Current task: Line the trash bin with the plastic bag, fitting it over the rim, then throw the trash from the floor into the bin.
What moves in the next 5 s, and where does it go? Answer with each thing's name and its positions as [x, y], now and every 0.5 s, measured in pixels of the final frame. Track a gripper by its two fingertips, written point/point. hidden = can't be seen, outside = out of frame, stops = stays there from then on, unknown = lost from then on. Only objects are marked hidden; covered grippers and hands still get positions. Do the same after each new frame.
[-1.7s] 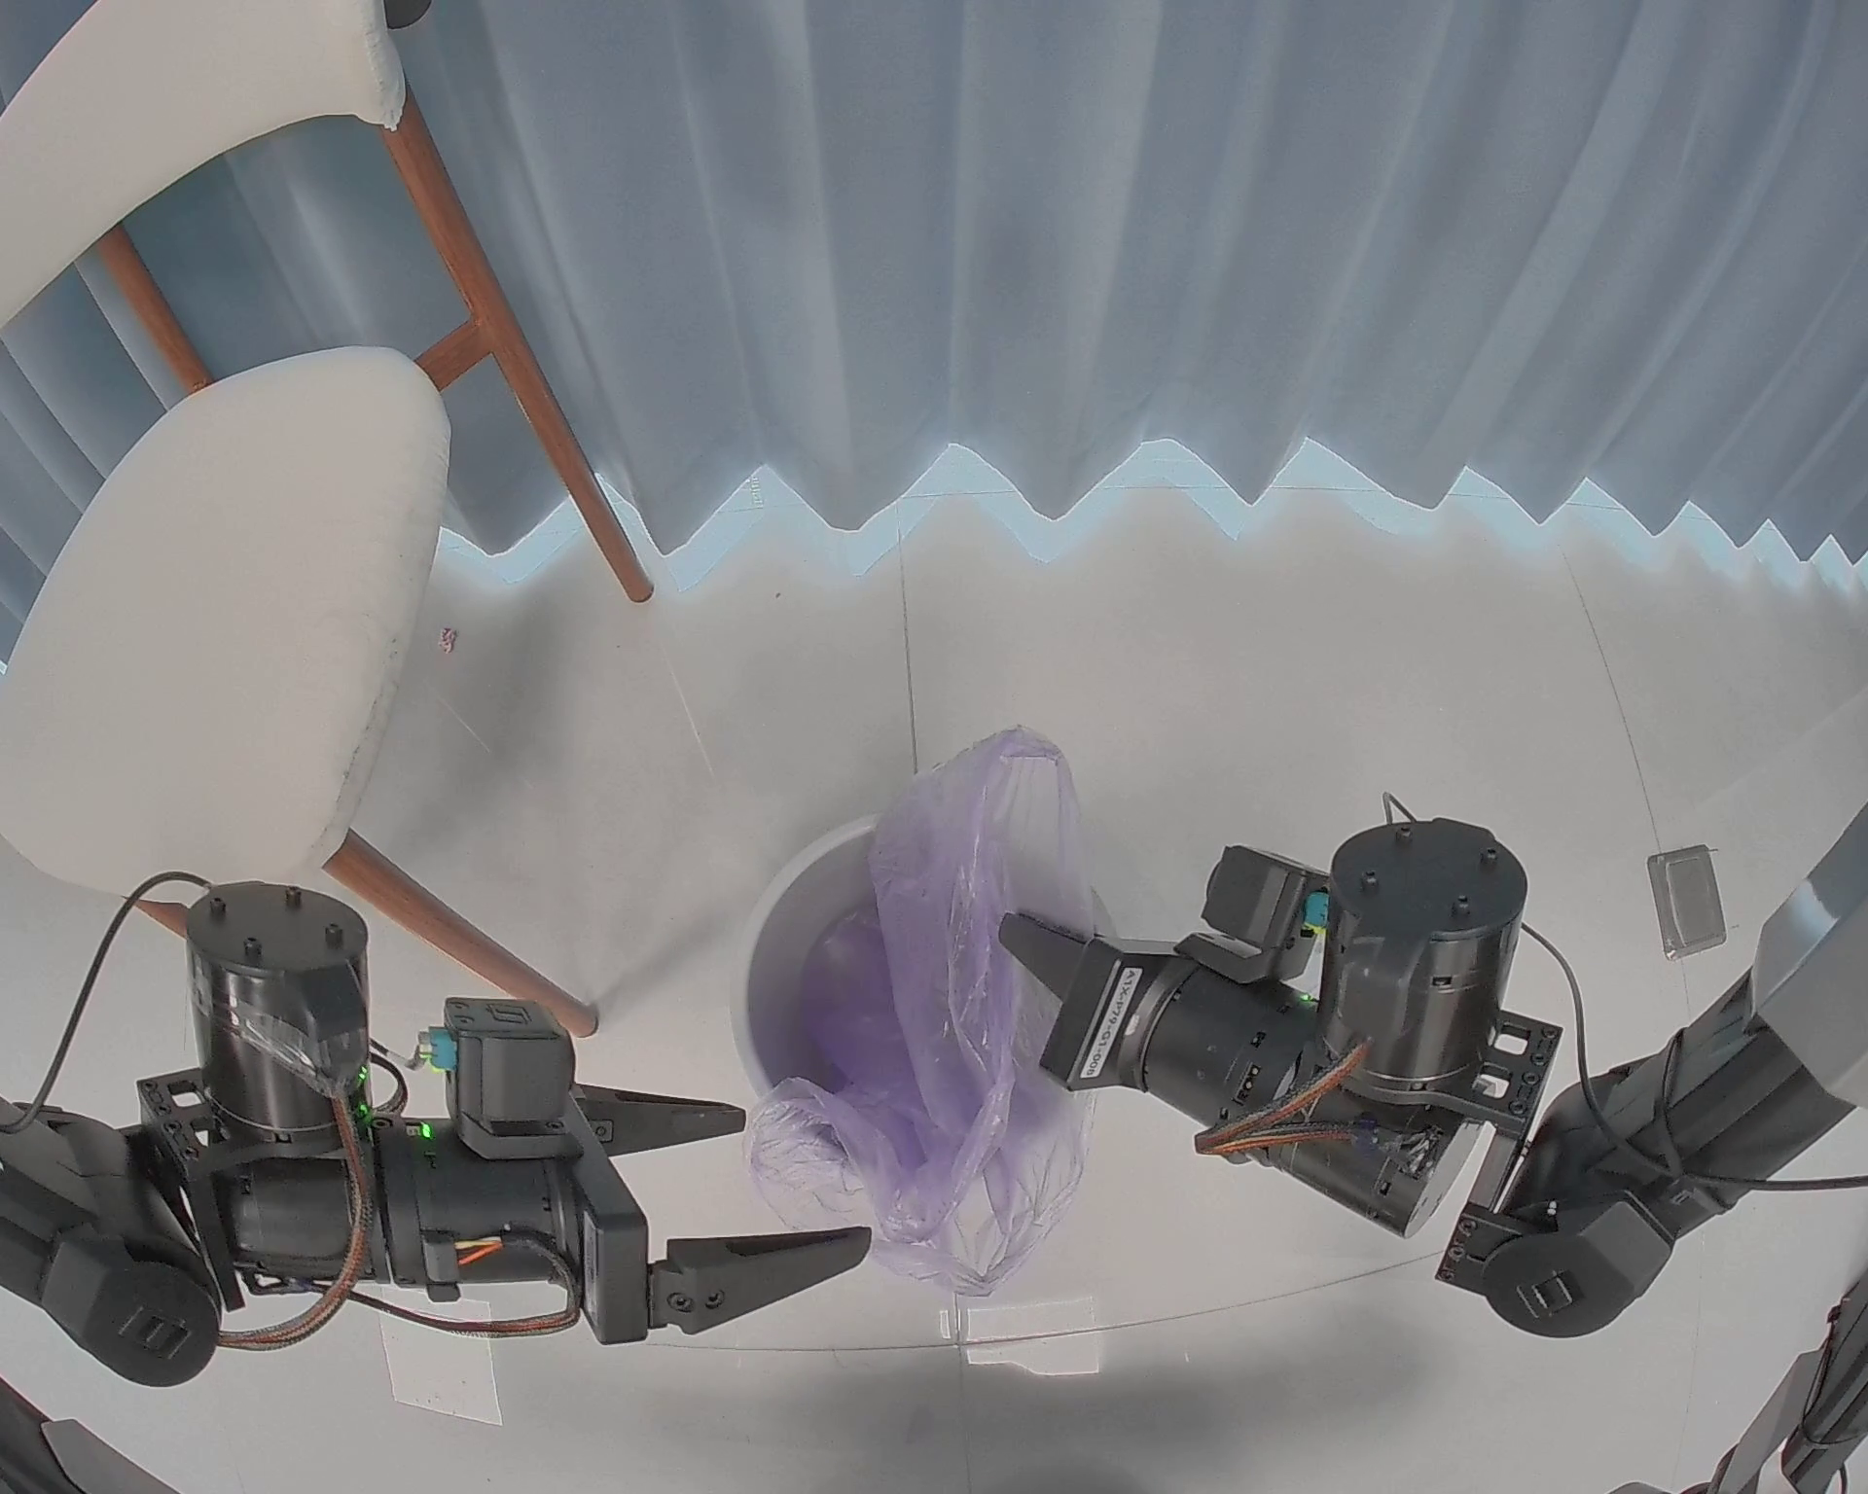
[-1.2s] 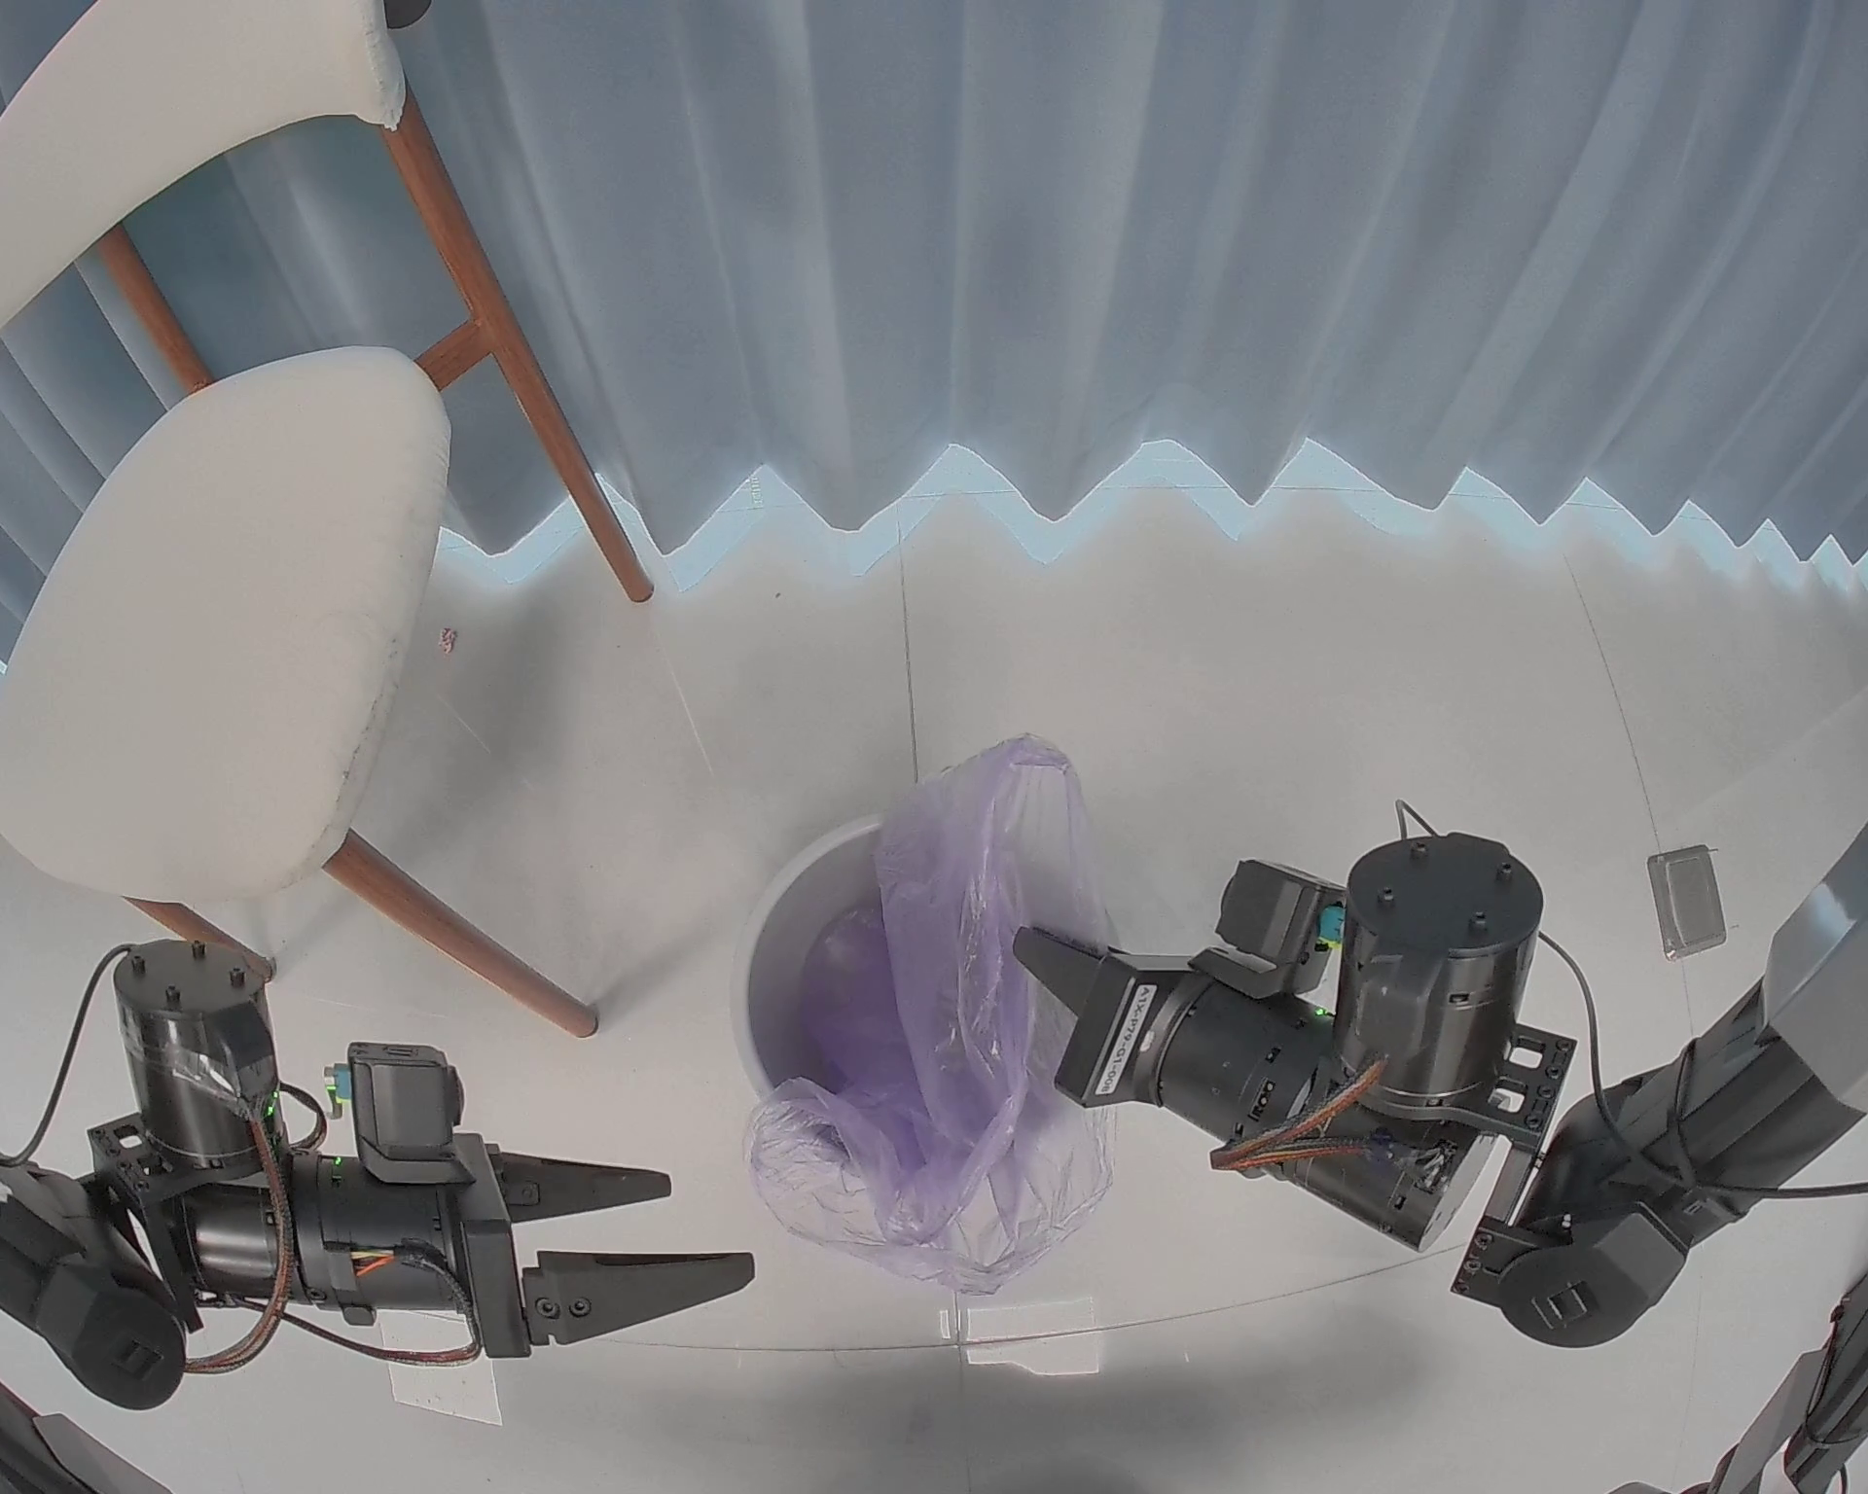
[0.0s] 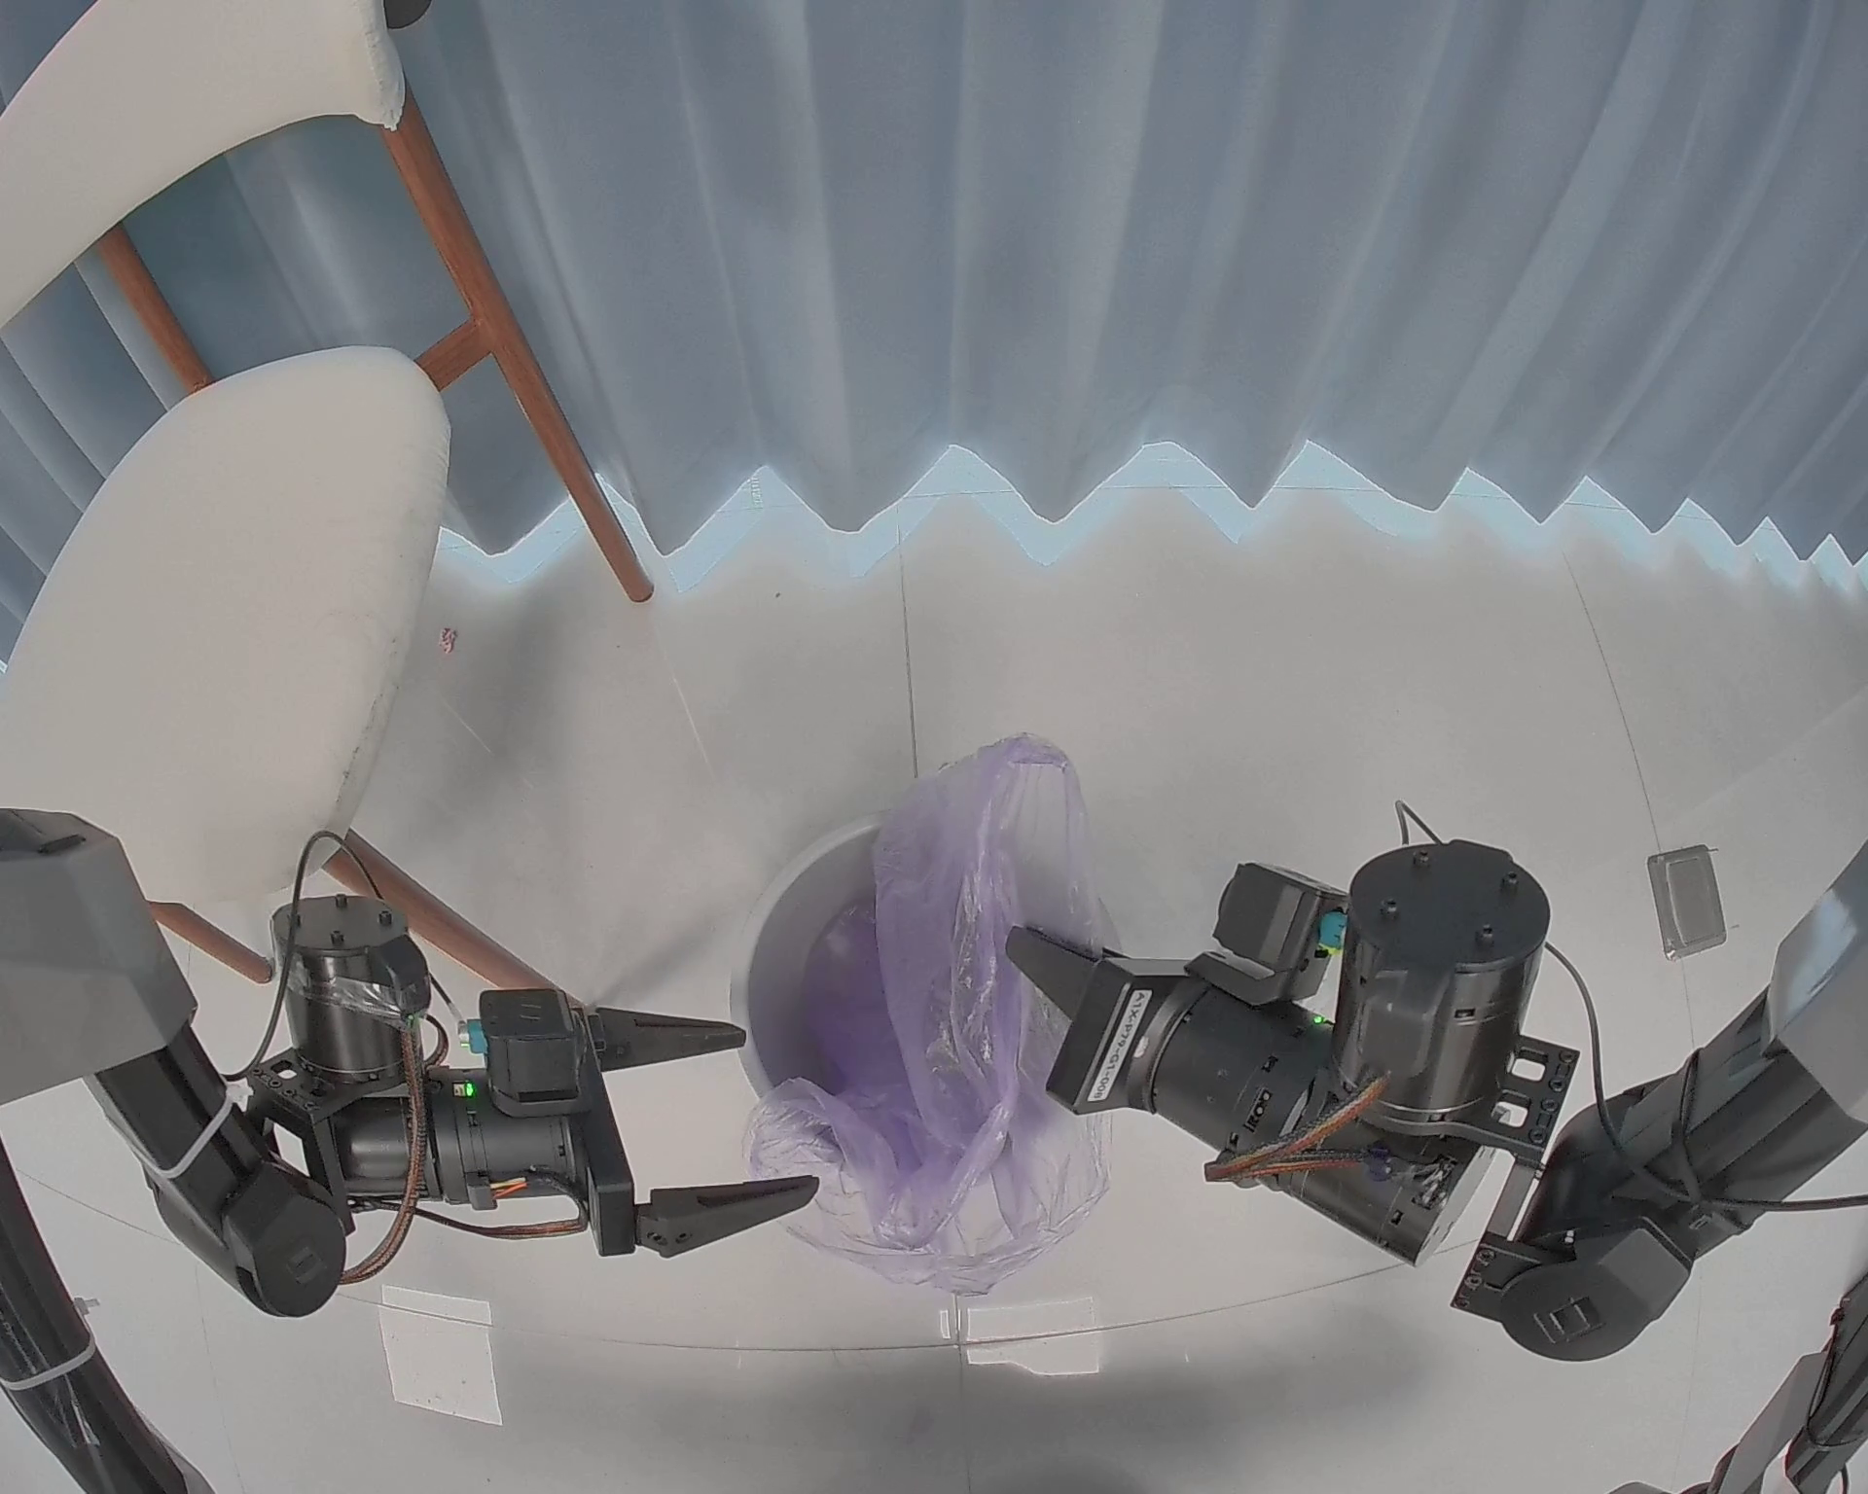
purple plastic bag: [946, 1048] [946, 1048] [946, 1048] [946, 1048] [949, 1050] [940, 1007] [928, 934] [897, 878] [881, 895] [907, 931] [922, 926]
robot's left gripper: [739, 1032]/[808, 1177] [758, 1090]/[826, 1223] [779, 1066]/[850, 1187] [788, 1074]/[859, 1187] [844, 1114]/[848, 1120] [770, 1020]/[775, 1023] [700, 965]/[706, 965] [675, 857]/[681, 856] [658, 891]/[665, 889] [643, 912]/[649, 911] [621, 917]/[627, 916]
robot's right gripper: [1014, 954]/[1022, 955] [1011, 957]/[1020, 957] [1010, 958]/[1019, 959] [1009, 962]/[1018, 962] [1007, 966]/[1015, 967] [1085, 853]/[1092, 854] [1114, 727]/[1121, 730] [1047, 597]/[1054, 599] [1023, 656]/[1030, 658] [1124, 817]/[1129, 816] [1197, 829]/[1201, 827]

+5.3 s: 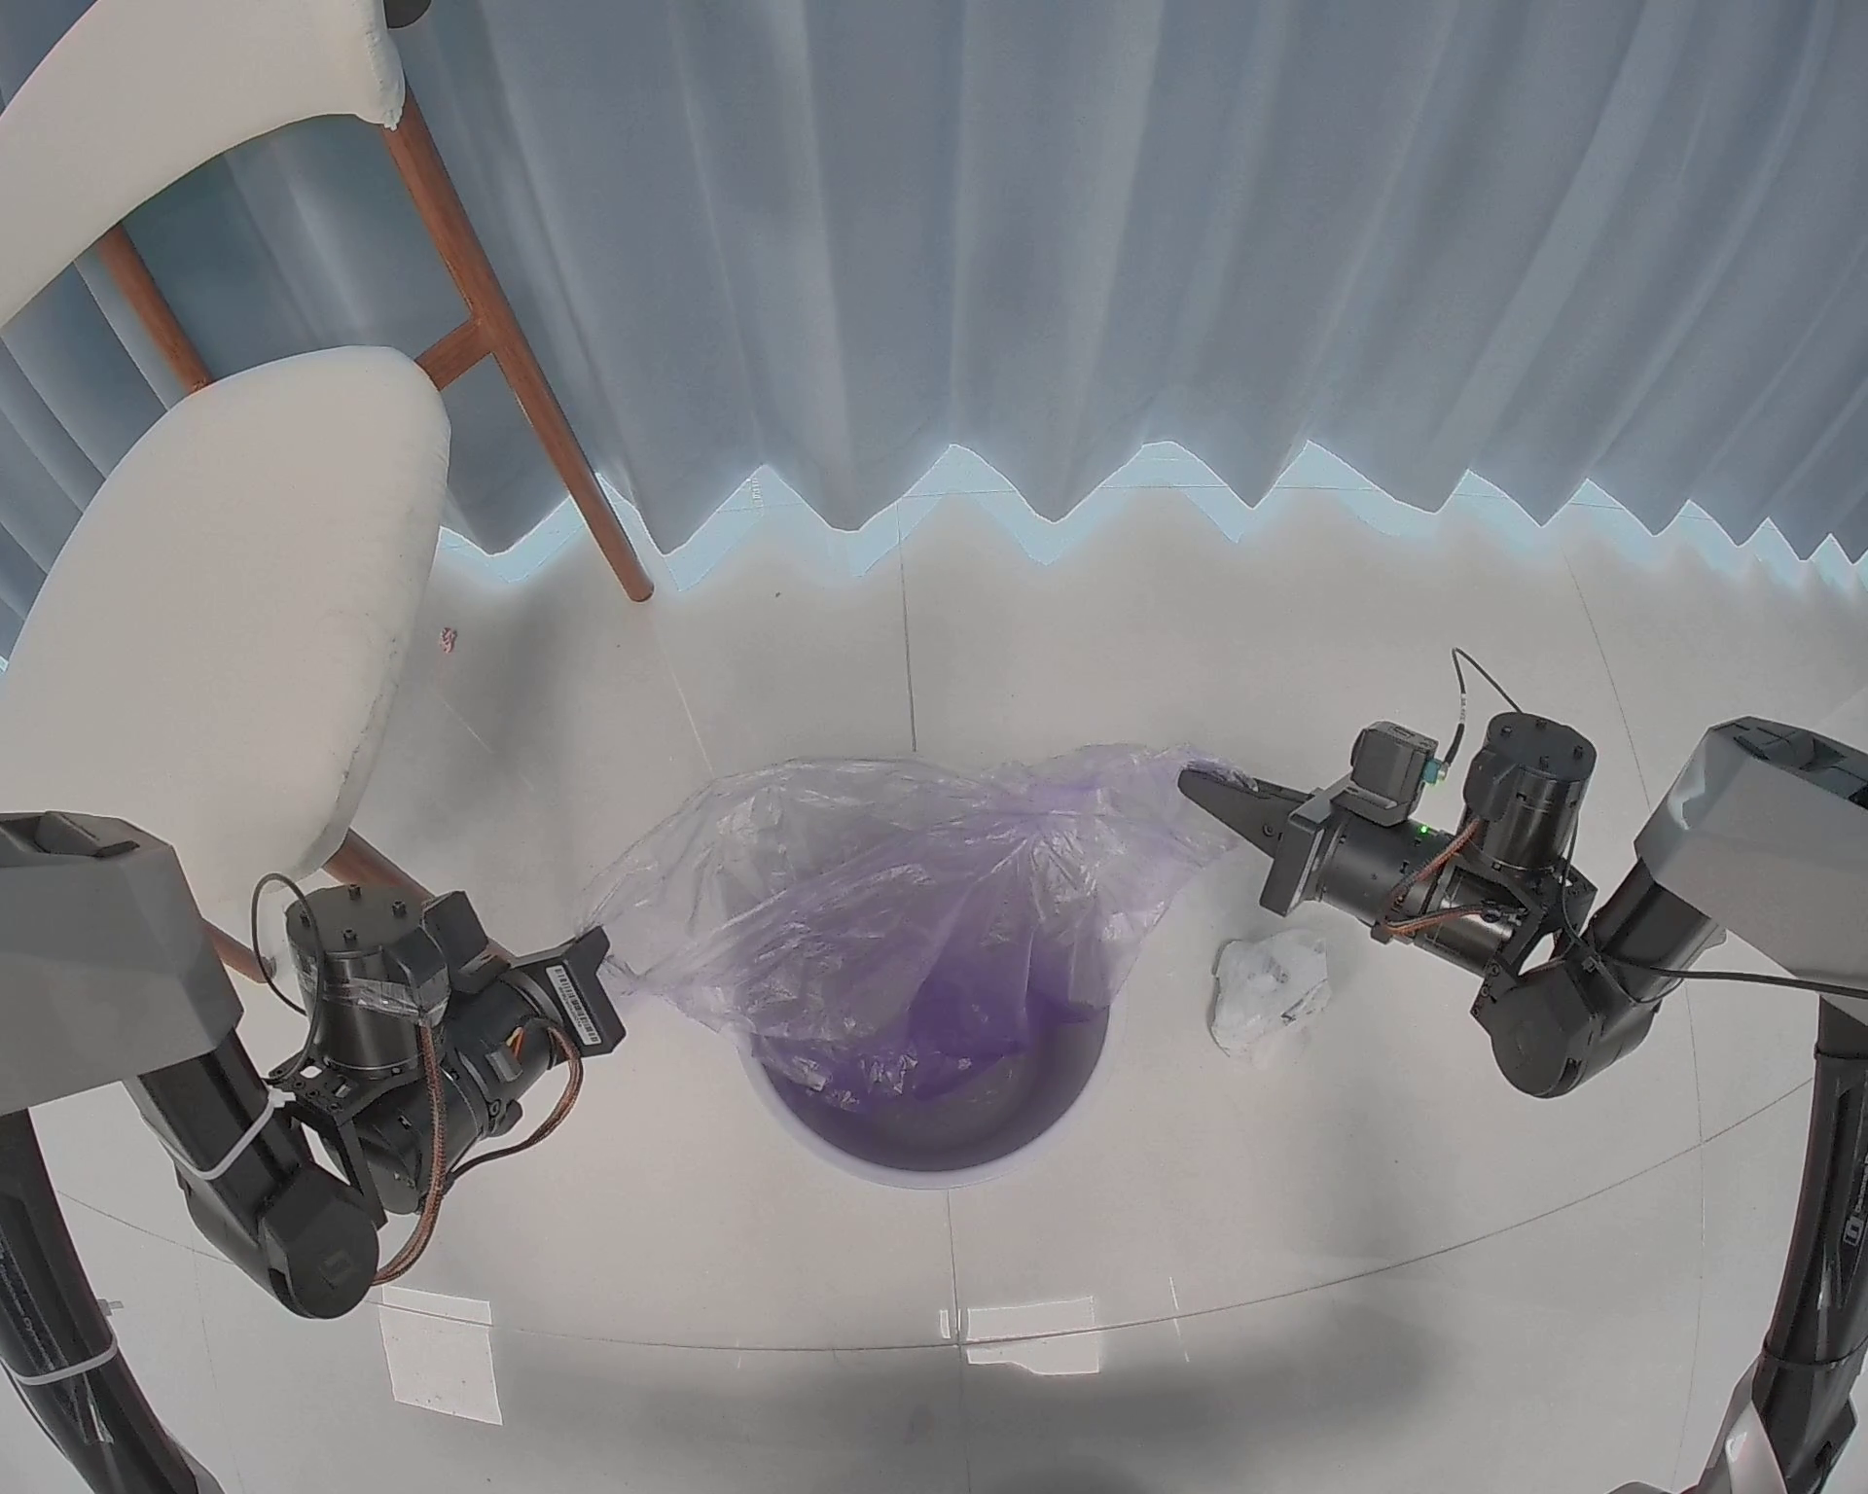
purple plastic bag: [908, 905] [897, 879] [876, 888] [879, 912] [895, 951] [905, 983] [904, 996] [903, 997] [907, 993] stops
robot's left gripper: [593, 935]/[600, 934] [602, 895]/[608, 892] [590, 948]/[596, 946] [598, 963]/[603, 961] [618, 1024]/[624, 1022] [656, 1128]/[662, 1126] [643, 1163]/[649, 1161] [608, 1175]/[668, 1158] [512, 1102]/[617, 1031] [316, 961]/[405, 887] [90, 889]/[182, 843]
robot's right gripper: [1185, 790]/[1189, 788] [1158, 649]/[1163, 648] [1127, 722]/[1132, 720] [1119, 775]/[1125, 774] [1118, 837]/[1123, 836] [1144, 921]/[1149, 919] [1167, 943]/[1171, 941] [1166, 973]/[1208, 951] [1213, 962]/[1289, 955] [1253, 1045]/[1342, 1048] [1128, 1022]/[1228, 1039]

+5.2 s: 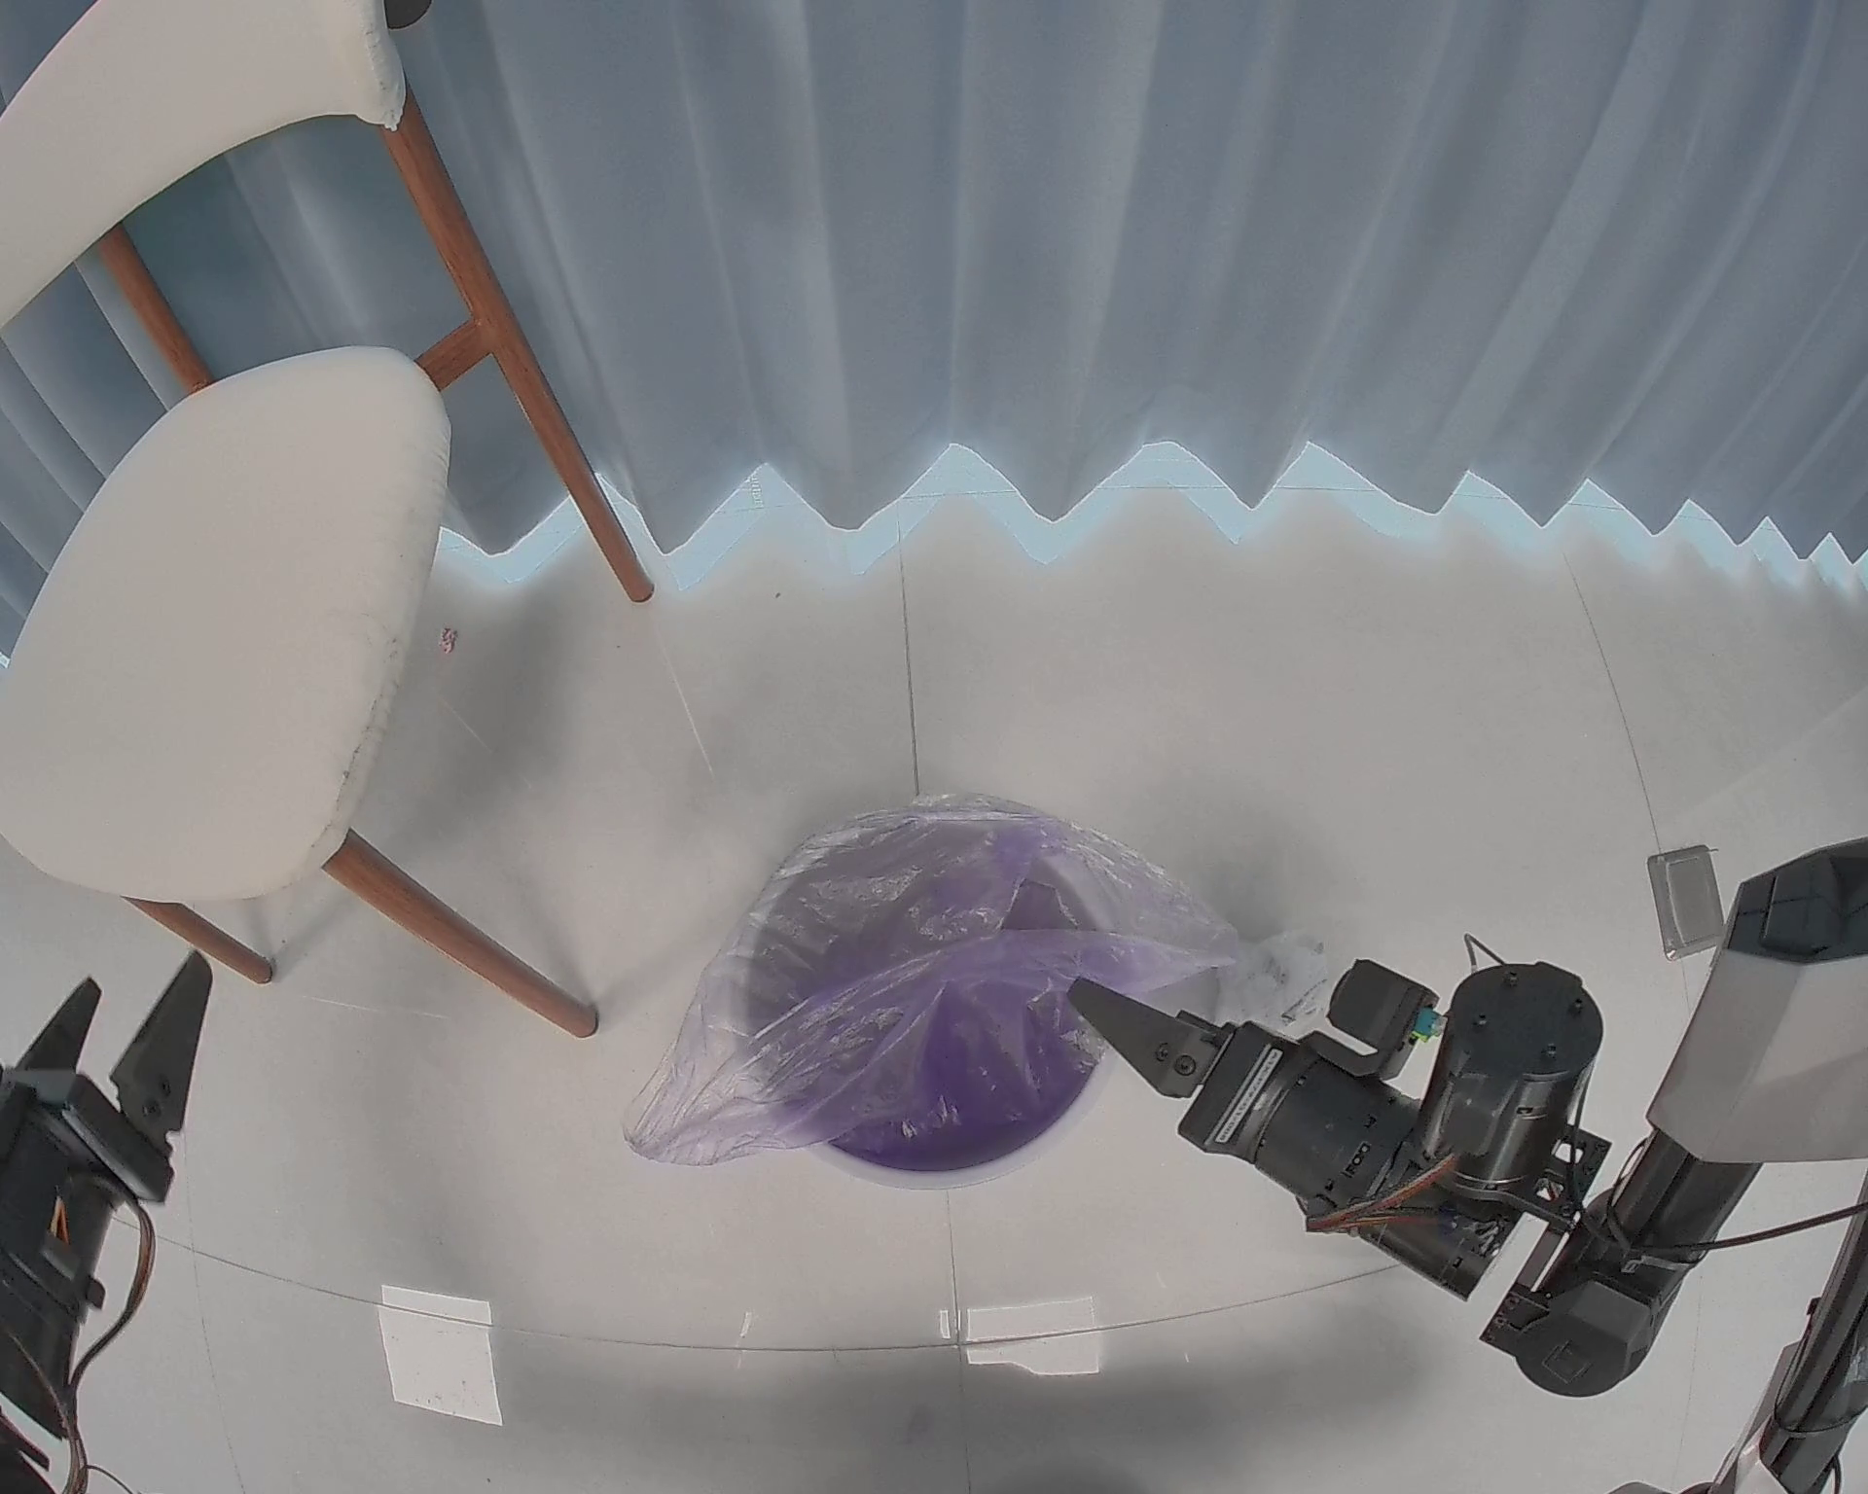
purple plastic bag: [914, 986] [914, 986] [909, 980] [912, 971] [914, 964] [915, 958] [916, 952] [912, 958] [936, 1000] [961, 1021] [960, 1036]
robot's left gripper: [93, 986]/[196, 965] [136, 1264]/[268, 1322] [138, 1269]/[281, 1364] [154, 1278]/[300, 1385] [152, 1276]/[297, 1383] [148, 1273]/[291, 1377] [139, 1268]/[280, 1366] stops
robot's right gripper: [1078, 1003]/[1177, 1036] [987, 989]/[1087, 1046] [908, 952]/[1015, 1012] [867, 919]/[979, 978] [854, 894]/[975, 944] [818, 936]/[947, 981] [844, 946]/[969, 991] [923, 958]/[931, 960] [994, 1112]/[1002, 1114] [1068, 1178]/[1075, 1179] [1037, 1208]/[1146, 1221]

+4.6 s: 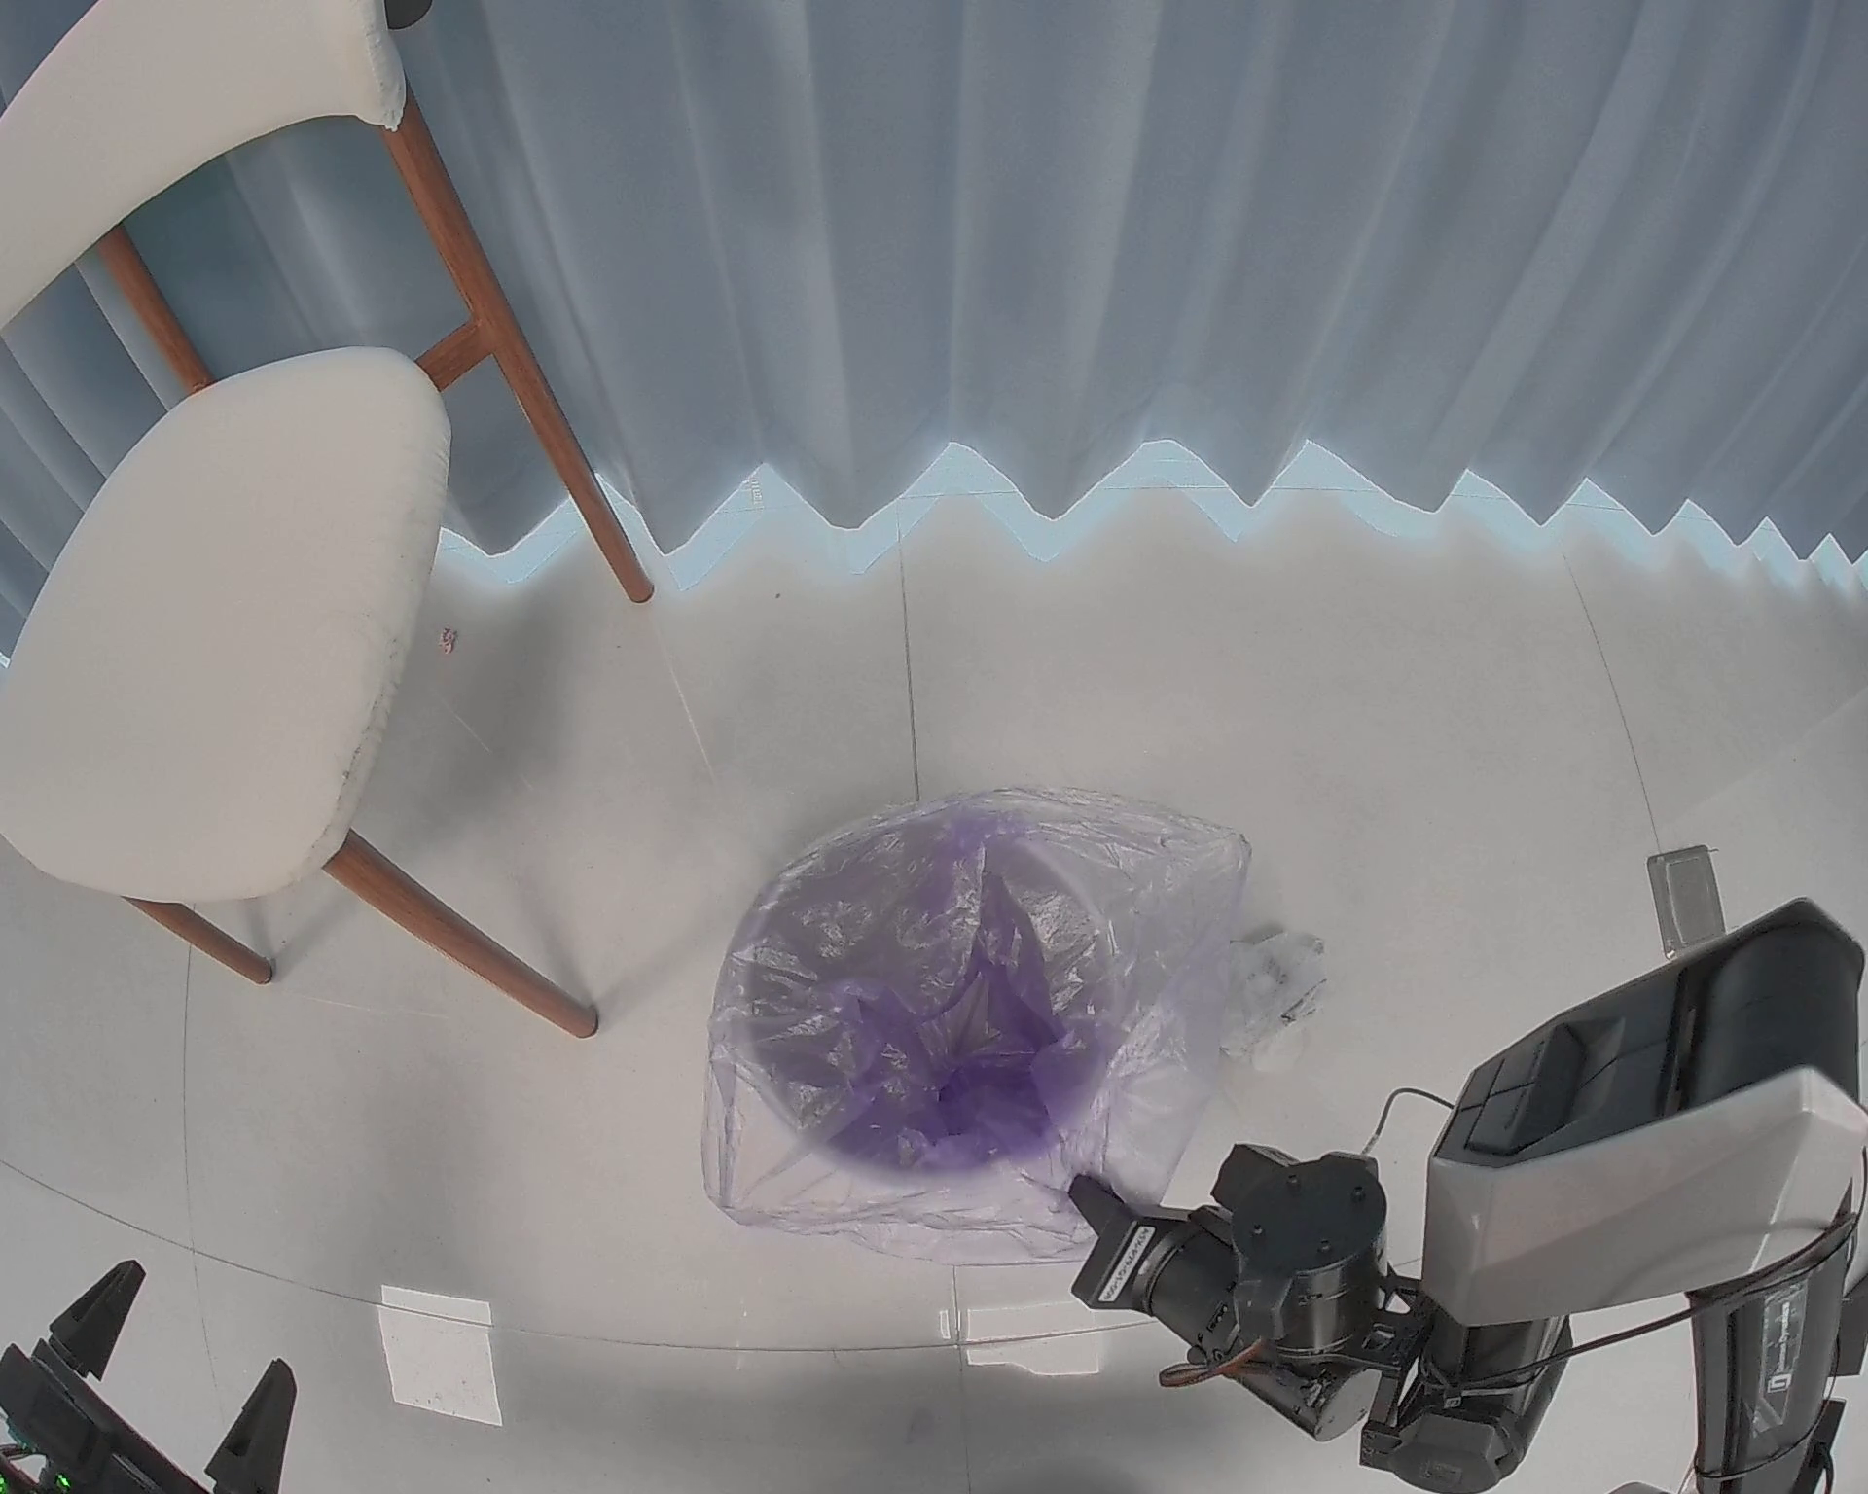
robot's left gripper: [140, 1267]/[281, 1366] [138, 1265]/[279, 1364] [140, 1266]/[282, 1367] [77, 1147]/[188, 1274] [407, 1095]/[535, 1257] [670, 1088]/[800, 1233] [787, 1031]/[901, 1150] [917, 1134]/[939, 1159] [983, 1274]/[987, 1281] [1004, 1328]/[1008, 1334] [997, 1335]/[1001, 1342]
robot's right gripper: [1078, 1194]/[1085, 1195] [1033, 1201]/[1158, 1217] [1119, 1170]/[1238, 1194] [1183, 1126]/[1287, 1159] [1186, 1154]/[1289, 1185] [1182, 1166]/[1284, 1198] [1171, 1179]/[1275, 1208] [1171, 1180]/[1276, 1209] [1170, 1104]/[1271, 1151] [1110, 1101]/[1222, 1134] [1061, 1063]/[1192, 1102]

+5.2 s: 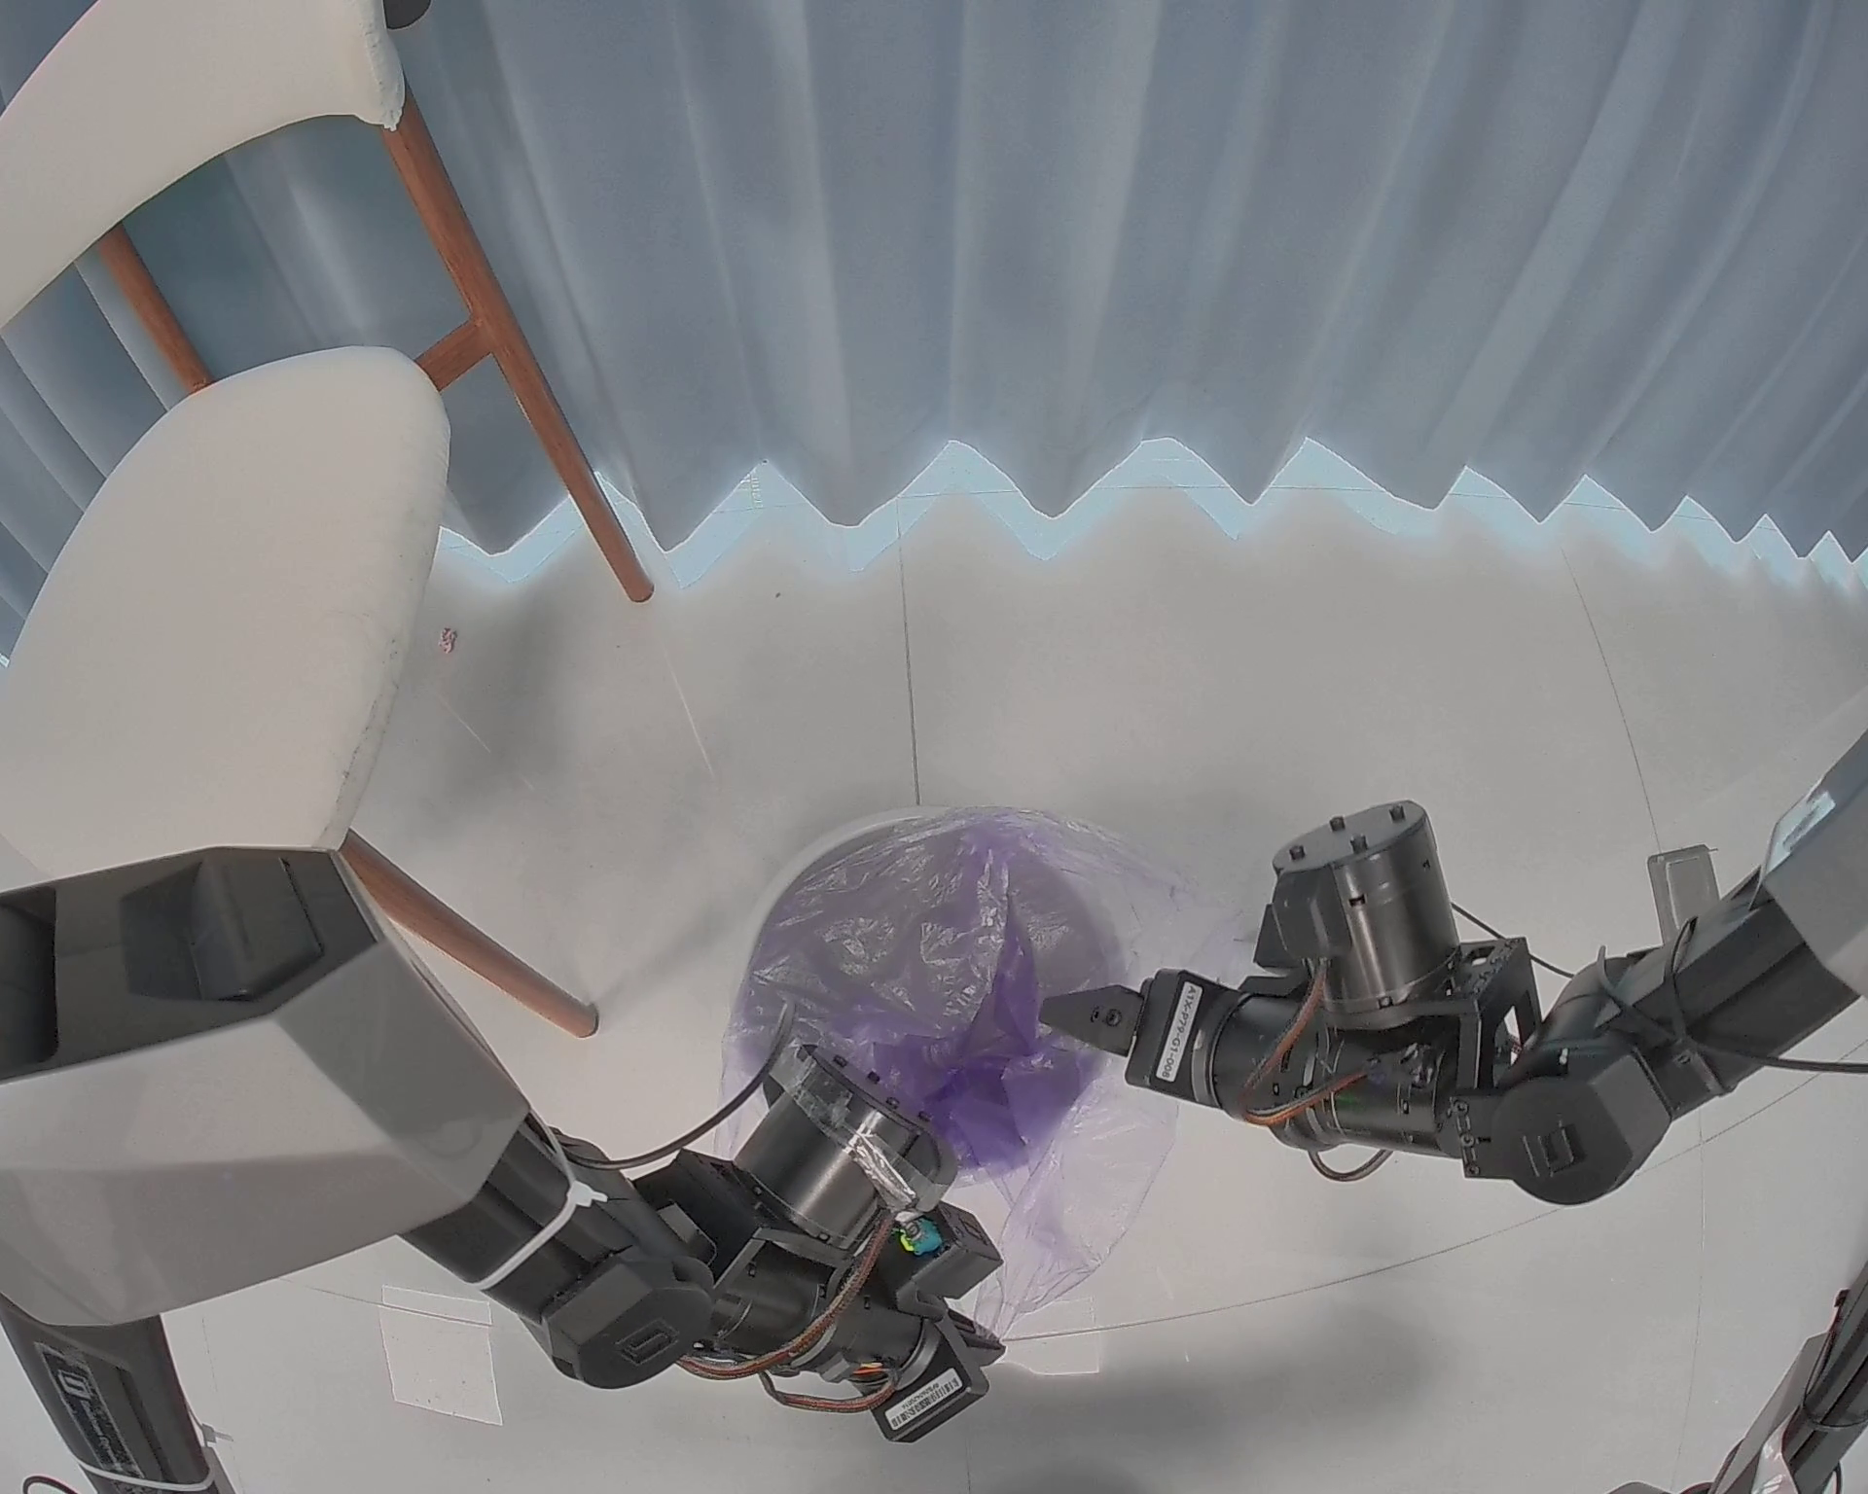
purple plastic bag: [960, 1050] [960, 1050] [963, 1050] [965, 1053] [965, 1055] [955, 1042] [944, 1023] stops
robot's left gripper: [994, 1338]/[998, 1344] [994, 1339]/[999, 1345] [999, 1338]/[1003, 1345] [991, 1351]/[995, 1357] [944, 1362]/[948, 1368] [874, 1327]/[879, 1332] [861, 1293]/[866, 1299] [845, 1261]/[849, 1265] [785, 1242]/[881, 1339] [786, 1250]/[886, 1375] [662, 1260]/[784, 1405]
robot's right gripper: [1049, 1025]/[1186, 1070] [1034, 1028]/[1174, 1069] [1049, 1051]/[1174, 1086] [1148, 1097]/[1156, 1099] [1157, 1103]/[1164, 1105] [1142, 1089]/[1149, 1091] [1137, 1039]/[1143, 1041] [1131, 1041]/[1138, 1043] [1120, 1075]/[1236, 1110] [1214, 1106]/[1333, 1136] [1360, 1123]/[1471, 1128]

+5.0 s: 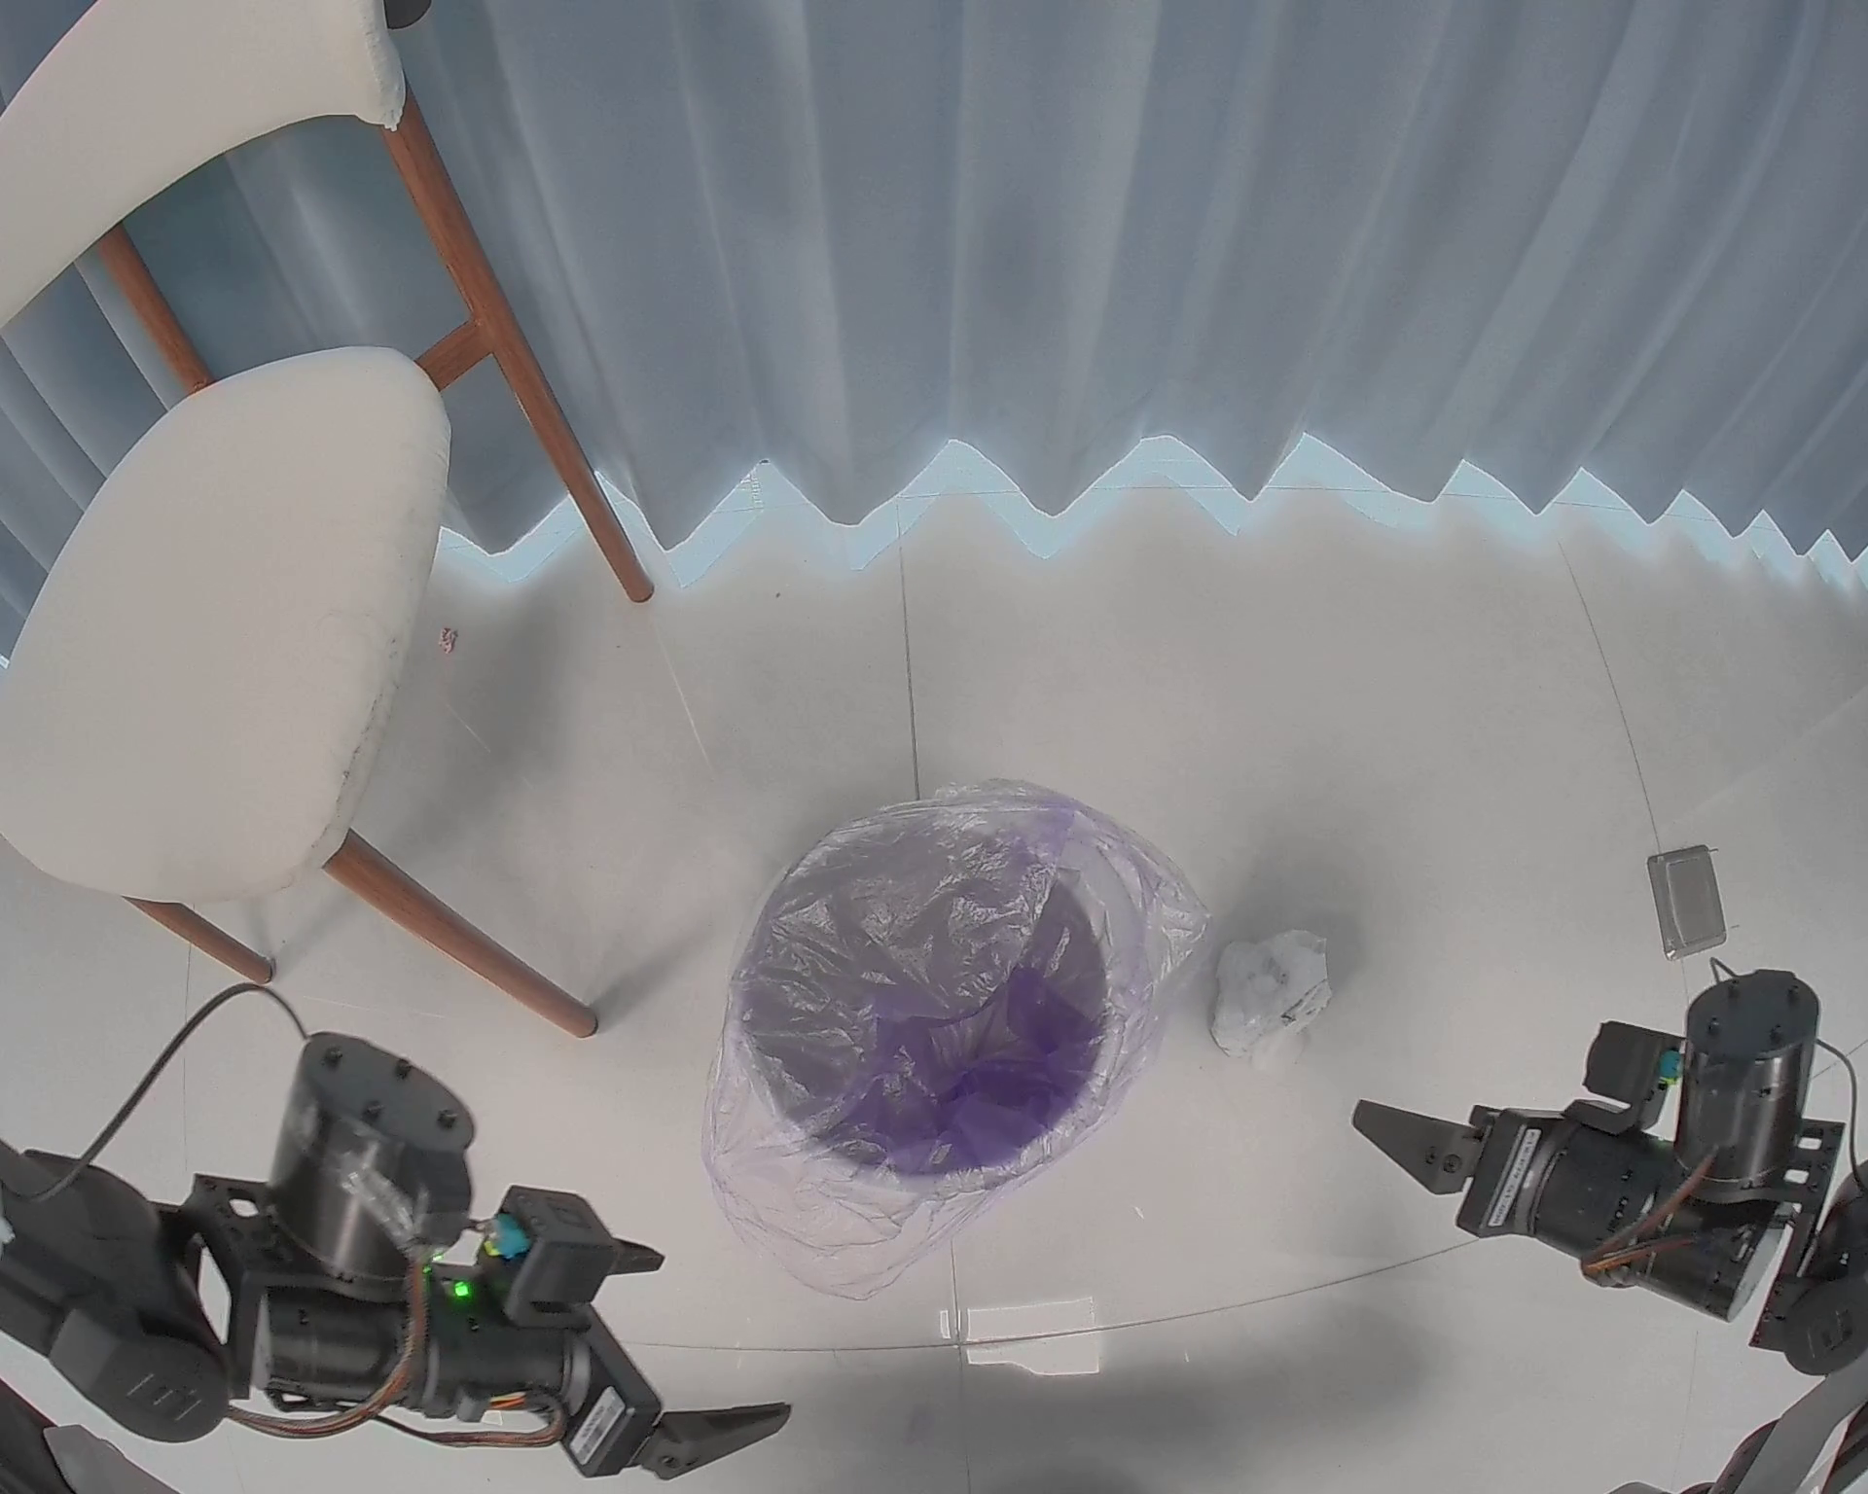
purple plastic bag: [943, 1021] [943, 1021] [943, 1021] [943, 1021] [943, 1021] [943, 1021] [927, 1010] [912, 1000] stops
robot's left gripper: [662, 1260]/[784, 1405] [584, 1237]/[712, 1384] [675, 1040]/[812, 1175] [803, 776]/[935, 849] [847, 742]/[962, 793] [859, 779]/[957, 823] [871, 791]/[876, 794] [787, 717]/[792, 718] [769, 731]/[774, 733] [717, 740]/[826, 759] [665, 821]/[779, 786]
robot's right gripper: [1360, 1123]/[1471, 1128] [1594, 1059]/[1681, 1057] [1712, 1206]/[1789, 1171] [1766, 1242]/[1838, 1184] [1782, 1235]/[1853, 1175] stops

